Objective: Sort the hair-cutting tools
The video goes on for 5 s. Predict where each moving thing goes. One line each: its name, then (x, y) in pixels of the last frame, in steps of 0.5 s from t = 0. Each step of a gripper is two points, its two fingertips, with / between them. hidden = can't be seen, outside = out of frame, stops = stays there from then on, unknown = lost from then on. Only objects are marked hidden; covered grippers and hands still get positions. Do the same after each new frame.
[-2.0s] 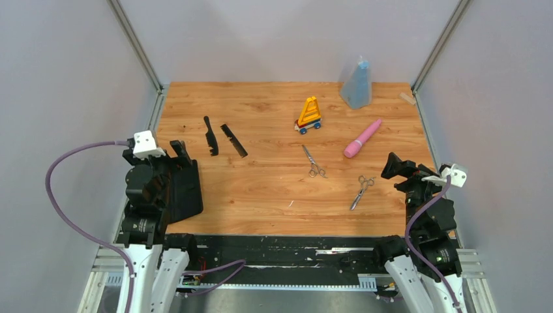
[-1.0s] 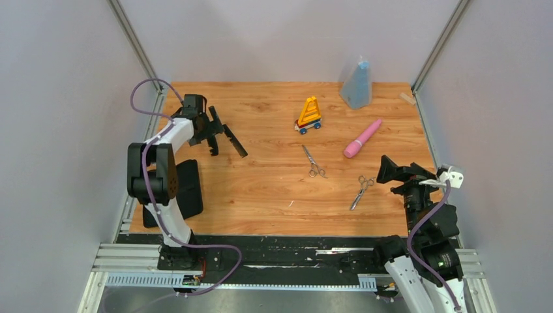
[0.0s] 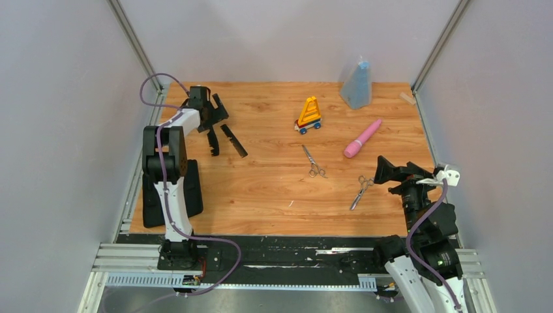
black comb with handle: (212, 137) (232, 143) (260, 151) (284, 168) (288, 175) stops
straight black comb: (234, 140) (244, 139) (271, 152) (292, 175) (295, 180) stops
black zip tool case: (173, 194) (173, 194) (173, 194) (173, 194) (173, 194) (178, 191) (206, 178) (238, 165) (239, 165) (240, 165) (245, 165)
robot's left gripper: (211, 128)/(228, 118) (235, 131)/(253, 123) (270, 141)/(288, 135) (294, 163)/(313, 158) (211, 158)/(233, 148) (188, 182)/(208, 170) (226, 169)/(247, 162) (266, 166)/(285, 160) (217, 150)/(239, 142) (204, 153)/(224, 148) (218, 168)/(220, 168)
robot's right gripper: (380, 156)/(408, 162) (380, 157)/(408, 162) (380, 158)/(408, 162) (380, 158)/(408, 162) (379, 158)/(407, 162) (377, 159)/(405, 162) (377, 159)/(405, 162) (371, 158)/(399, 160) (345, 157)/(370, 159) (331, 171)/(354, 176) (330, 172)/(353, 179)

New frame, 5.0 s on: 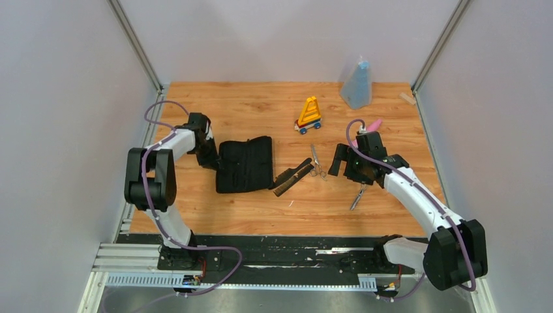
black zip tool case: (245, 165) (234, 172) (234, 173) (234, 174) (234, 174) (234, 174) (235, 175) (235, 175) (235, 175) (236, 178) (238, 178)
silver scissors: (316, 163) (316, 163) (316, 163) (316, 163) (317, 164) (320, 171) (323, 191) (320, 194) (319, 194) (315, 198) (289, 195)
robot's left gripper: (218, 169)/(220, 168) (212, 190)/(212, 190) (212, 191)/(212, 191) (212, 191)/(212, 191) (212, 191)/(212, 191) (212, 191)/(212, 191) (213, 192)/(213, 192) (213, 192)/(213, 192) (213, 191)/(213, 191) (216, 199)/(216, 199) (220, 199)/(220, 199)
robot's right gripper: (330, 172)/(354, 179) (332, 167)/(352, 173) (320, 166)/(329, 167) (313, 152)/(322, 152) (314, 149)/(318, 149) (315, 155)/(316, 155) (316, 175)/(317, 175) (313, 187)/(323, 185) (317, 192)/(324, 190) (314, 194)/(316, 193) (290, 189)/(293, 188)

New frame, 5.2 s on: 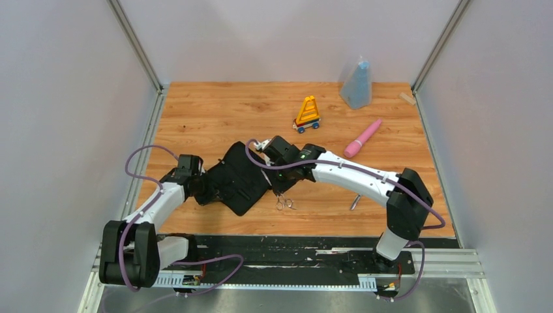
black zip tool case: (239, 178) (250, 180) (255, 182) (257, 183) (257, 184) (257, 185) stops
silver scissors: (277, 193) (268, 209) (264, 213) (260, 211) (254, 208) (248, 203) (247, 203) (247, 204) (246, 205) (244, 206) (241, 205)
robot's left gripper: (221, 199)/(221, 199) (229, 199)/(229, 199) (234, 198)/(234, 198) (235, 199)/(235, 199) (236, 201)/(236, 201) (236, 201)/(236, 201) (235, 203)/(235, 203) (234, 204)/(234, 204) stops
robot's right gripper: (276, 190)/(278, 189) (266, 207)/(268, 206) (264, 214)/(265, 212) (260, 213)/(261, 211) (253, 207)/(254, 205) (248, 200)/(250, 199) (248, 202)/(255, 197) (261, 209)/(267, 204) (259, 214)/(264, 210) (257, 216)/(261, 212) (250, 211)/(254, 208)

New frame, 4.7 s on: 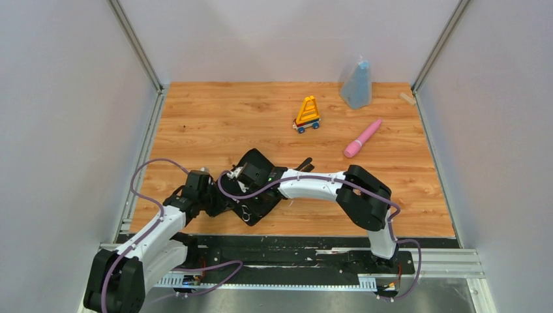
black zip tool case: (253, 187) (252, 187) (248, 190) (247, 190) (247, 190) (247, 190) (247, 190) (247, 190) (247, 190) (249, 192) (260, 196)
silver scissors: (243, 206) (239, 204) (231, 206) (231, 206) (231, 206) (231, 206) (231, 206) (231, 206) (231, 206) (231, 206) (241, 207)
silver thinning shears: hidden hidden (362, 190) (362, 190) (362, 190) (359, 190) (355, 188) (335, 171) (295, 162) (262, 161) (253, 162)
robot's left gripper: (233, 207)/(233, 207) (232, 207)/(232, 207) (219, 207)/(222, 205) (194, 192)/(215, 178) (168, 173)/(195, 165) (160, 172)/(187, 164) (163, 171)/(190, 163) (187, 179)/(211, 170) (204, 195)/(217, 188) (217, 196)/(222, 194) (234, 197)/(234, 197)
robot's right gripper: (254, 214)/(258, 211) (249, 211)/(253, 207) (268, 182)/(289, 171) (341, 167)/(366, 174) (355, 181)/(374, 192) (354, 189)/(363, 194) (357, 190)/(359, 192) (342, 173)/(344, 173) (296, 157)/(299, 157) (256, 158)/(259, 157) (252, 157)/(254, 157)

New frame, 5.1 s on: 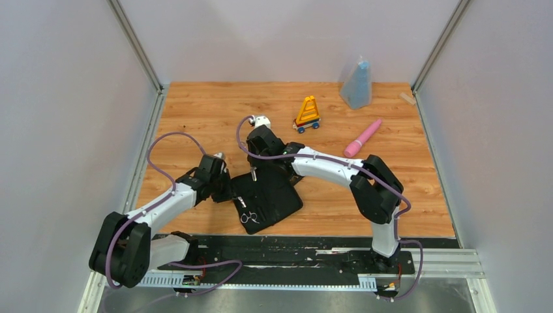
silver thinning shears: (252, 162) (247, 173) (245, 177) (251, 185) (253, 189) stops
robot's right gripper: (250, 158)/(253, 157) (246, 172)/(249, 171) (244, 178)/(246, 177) (247, 183)/(249, 182) (250, 187)/(252, 186) (251, 190)/(254, 189) (253, 193)/(258, 191) (251, 187)/(258, 184) (250, 176)/(256, 174) (252, 179)/(255, 178) (254, 182)/(255, 182)

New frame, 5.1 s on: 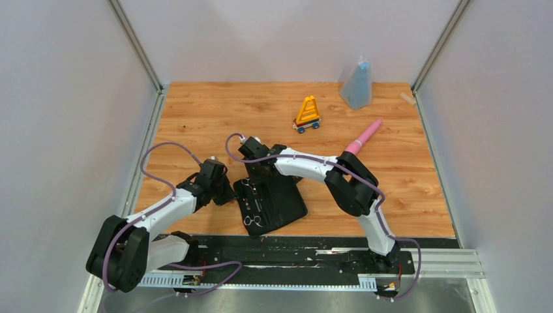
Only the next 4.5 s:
black comb with handle: hidden hidden hidden hidden hidden (289, 173) (290, 173) (290, 174) (292, 176) (302, 188)
straight black comb: (295, 180) (295, 180) (295, 180) (295, 180) (295, 180) (295, 180) (295, 180) (295, 180) (297, 183) (305, 196)
black zip tool case: (270, 201) (270, 201) (270, 201) (270, 201) (270, 203) (258, 200) (246, 196) stops
silver scissors: (249, 210) (249, 210) (249, 210) (249, 210) (248, 212) (238, 209) (225, 204) stops
silver thinning shears: (254, 193) (254, 193) (255, 195) (257, 198) (257, 201) (245, 195) (234, 191) stops
robot's left gripper: (237, 196)/(237, 196) (236, 196)/(236, 196) (235, 196)/(235, 196) (235, 196)/(235, 196) (234, 198)/(234, 198) (224, 198)/(224, 198) (203, 190)/(215, 181) (176, 164)/(201, 154) (168, 167)/(195, 161) (169, 167)/(196, 161)
robot's right gripper: (254, 182)/(254, 182) (254, 184)/(254, 183) (254, 187)/(255, 187) (258, 191)/(259, 191) (257, 193)/(266, 190) (270, 171)/(290, 167) (298, 173)/(319, 171) (286, 166)/(306, 162) (285, 165)/(305, 160) (304, 184)/(325, 181)

